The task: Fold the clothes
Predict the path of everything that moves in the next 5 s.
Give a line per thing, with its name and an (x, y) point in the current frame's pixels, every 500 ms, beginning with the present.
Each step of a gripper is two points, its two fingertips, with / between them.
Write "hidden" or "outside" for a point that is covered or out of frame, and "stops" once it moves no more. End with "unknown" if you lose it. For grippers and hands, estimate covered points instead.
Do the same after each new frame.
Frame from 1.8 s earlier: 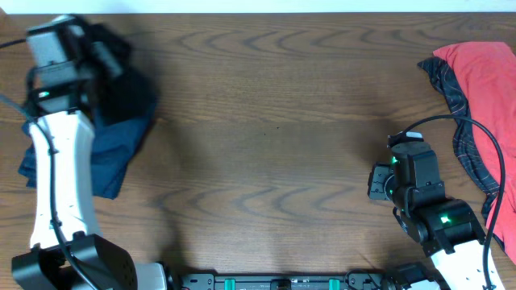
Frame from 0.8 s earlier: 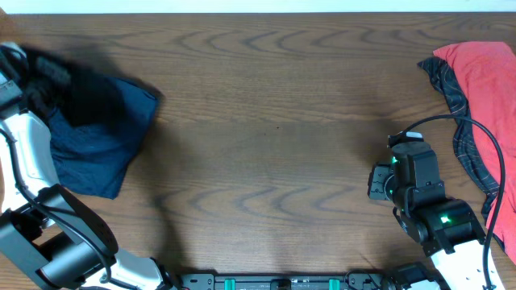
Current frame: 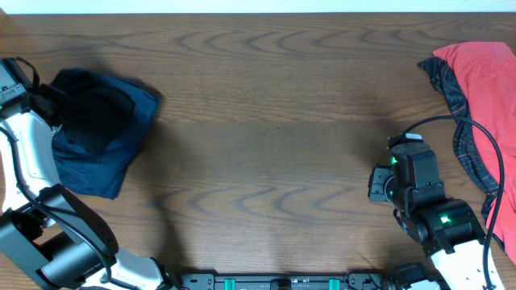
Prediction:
black folded garment: (84, 111) (77, 119) (74, 120) stops
robot's left gripper: (56, 111)/(57, 110) (39, 134)/(61, 99) (38, 136)/(59, 101) (21, 107)/(27, 97) (48, 142)/(54, 133) (60, 94)/(80, 73) (150, 136)/(192, 127) (155, 158)/(201, 154) (139, 164)/(185, 158) (139, 168)/(185, 162) (139, 169)/(185, 162)
robot's right gripper: (376, 170)/(390, 171) (376, 170)/(390, 171) (371, 168)/(395, 171) (367, 167)/(391, 170) (367, 168)/(391, 170) (362, 156)/(389, 159) (351, 134)/(390, 135) (377, 151)/(422, 155) (392, 173)/(438, 182) (392, 184)/(437, 192) (391, 194)/(436, 203)

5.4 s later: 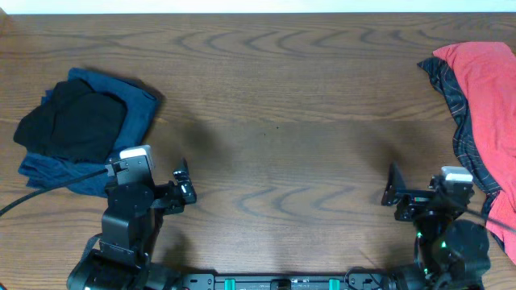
robot's left gripper: (139, 169)/(185, 162) (138, 169)/(184, 162) (138, 169)/(184, 162) (138, 169)/(184, 162) (130, 179)/(175, 169) (141, 180)/(180, 170) (140, 164)/(182, 162) stops
robot's right gripper: (395, 165)/(442, 169) (377, 156)/(426, 151) (366, 166)/(410, 158) stops

